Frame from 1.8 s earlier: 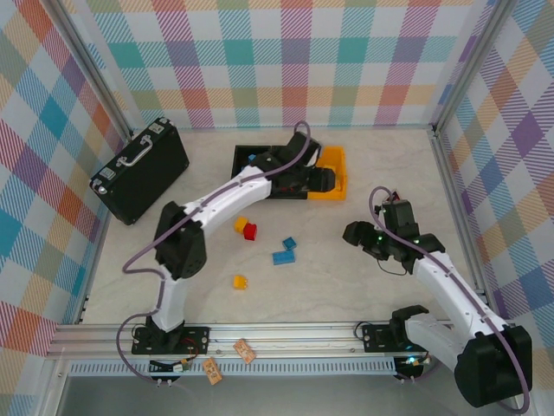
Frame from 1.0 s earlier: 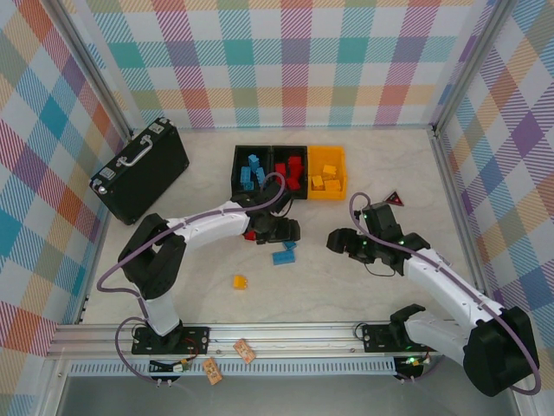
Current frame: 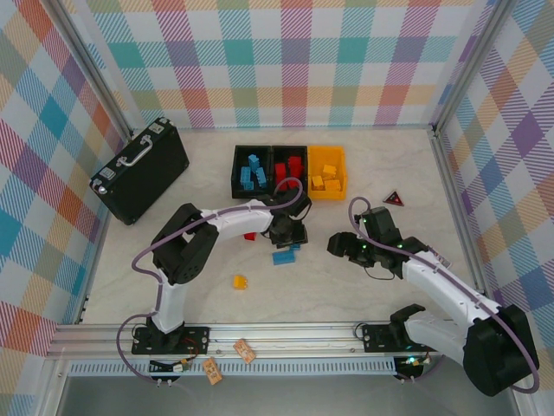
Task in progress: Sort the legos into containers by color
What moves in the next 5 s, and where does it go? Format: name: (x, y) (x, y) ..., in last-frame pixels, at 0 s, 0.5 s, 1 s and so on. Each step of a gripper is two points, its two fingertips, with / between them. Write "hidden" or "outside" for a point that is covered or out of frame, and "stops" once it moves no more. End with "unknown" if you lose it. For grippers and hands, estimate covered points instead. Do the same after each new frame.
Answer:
small blue lego brick: (293, 244) (292, 243) (289, 238) hidden hidden (255, 176) stops
robot's left gripper: (290, 244)/(301, 242) (289, 243)/(297, 243) (284, 232)/(292, 232) (258, 201)/(266, 201) (247, 171)/(255, 170) (248, 173)/(255, 173) (244, 170)/(257, 169) (244, 173)/(260, 172) (232, 212)/(248, 210) (247, 245)/(267, 244) (267, 260)/(292, 260)
robot's right gripper: (329, 247)/(345, 253) (329, 246)/(344, 252) (327, 247)/(342, 253) (313, 236)/(328, 241) (305, 230)/(320, 234) (306, 230)/(322, 234) (307, 230)/(323, 234) (307, 232)/(323, 235) (303, 245)/(321, 246) (303, 249)/(323, 251) (326, 253)/(347, 259)

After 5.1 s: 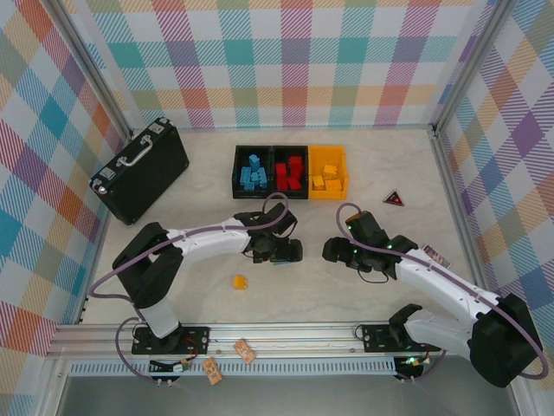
long blue lego brick: (283, 257) (283, 257) (281, 255) hidden hidden (255, 172) (254, 174) (253, 176) stops
robot's left gripper: (270, 258)/(296, 257) (274, 257)/(295, 258) (272, 252)/(291, 253) (251, 224)/(270, 225) (241, 184)/(258, 184) (245, 168)/(262, 168) (242, 168)/(260, 168) (240, 167)/(262, 167) (235, 174)/(259, 175) (230, 211)/(253, 210) (240, 233)/(262, 233)
robot's right gripper: (327, 253)/(348, 259) (329, 253)/(350, 260) (322, 256)/(341, 261) (314, 255)/(333, 260) (302, 243)/(320, 247) (298, 235)/(317, 239) (299, 235)/(318, 239) (299, 235)/(318, 239) (300, 238)/(319, 240) (297, 243)/(316, 244) (299, 246)/(318, 247)

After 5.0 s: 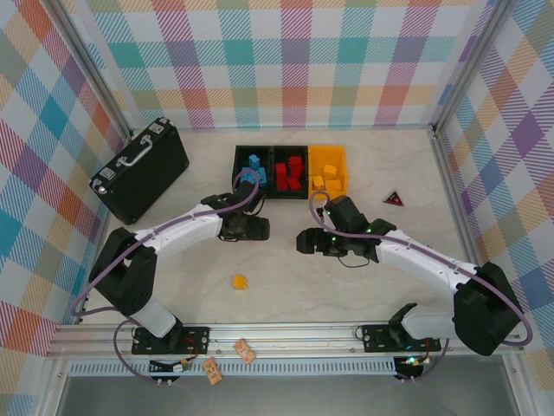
robot's left gripper: (240, 233)/(262, 233) (242, 237)/(262, 238) (249, 231)/(262, 232) (253, 230)/(262, 231) (273, 198)/(282, 199) (286, 176)/(294, 176) (282, 172)/(291, 173) (282, 173)/(296, 175) (266, 186)/(283, 188) (236, 227)/(255, 228) (234, 224)/(254, 223)
robot's right gripper: (299, 246)/(318, 247) (300, 247)/(319, 249) (300, 247)/(319, 248) (300, 247)/(319, 249) (307, 239)/(327, 242) (319, 231)/(339, 237) (321, 230)/(341, 236) (322, 231)/(341, 237) (316, 235)/(335, 239) (300, 243)/(319, 244) (296, 242)/(314, 244)

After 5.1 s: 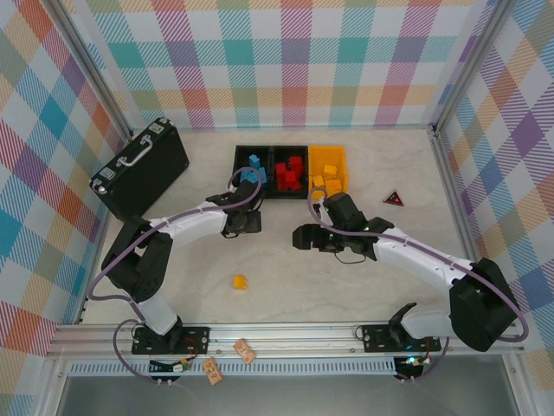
robot's left gripper: (232, 224)/(252, 223) (238, 221)/(249, 220) (246, 217)/(255, 217) (292, 199)/(301, 200) (318, 174)/(326, 175) (324, 170)/(333, 171) (322, 163)/(337, 164) (312, 170)/(330, 172) (275, 207)/(293, 209) (243, 242)/(263, 243) (227, 277)/(250, 277)
robot's right gripper: (294, 241)/(312, 243) (293, 242)/(311, 243) (298, 239)/(316, 241) (333, 227)/(352, 235) (342, 227)/(361, 236) (346, 227)/(364, 237) (348, 229)/(366, 240) (344, 231)/(362, 241) (326, 240)/(343, 245) (306, 256)/(323, 256) (298, 263)/(315, 261)

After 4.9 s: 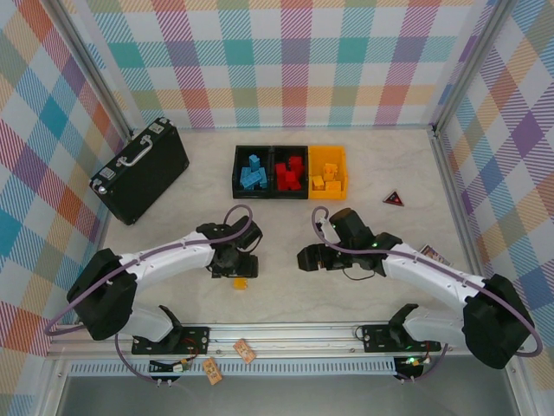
yellow lego brick: (240, 282) (240, 282) (243, 277) hidden hidden hidden (322, 180) stops
robot's left gripper: (227, 272)/(250, 272) (234, 283)/(251, 282) (238, 282)/(247, 282) (267, 247)/(276, 247) (304, 207)/(312, 208) (317, 172)/(324, 173) (313, 164)/(328, 167) (310, 173)/(327, 176) (278, 189)/(298, 193) (209, 210)/(242, 207) (154, 221)/(185, 211)
robot's right gripper: (298, 263)/(315, 261) (297, 262)/(315, 260) (298, 260)/(315, 259) (312, 243)/(331, 244) (341, 228)/(360, 235) (343, 227)/(362, 236) (345, 231)/(364, 240) (344, 233)/(363, 241) (339, 232)/(358, 239) (334, 217)/(360, 225) (368, 203)/(399, 209)

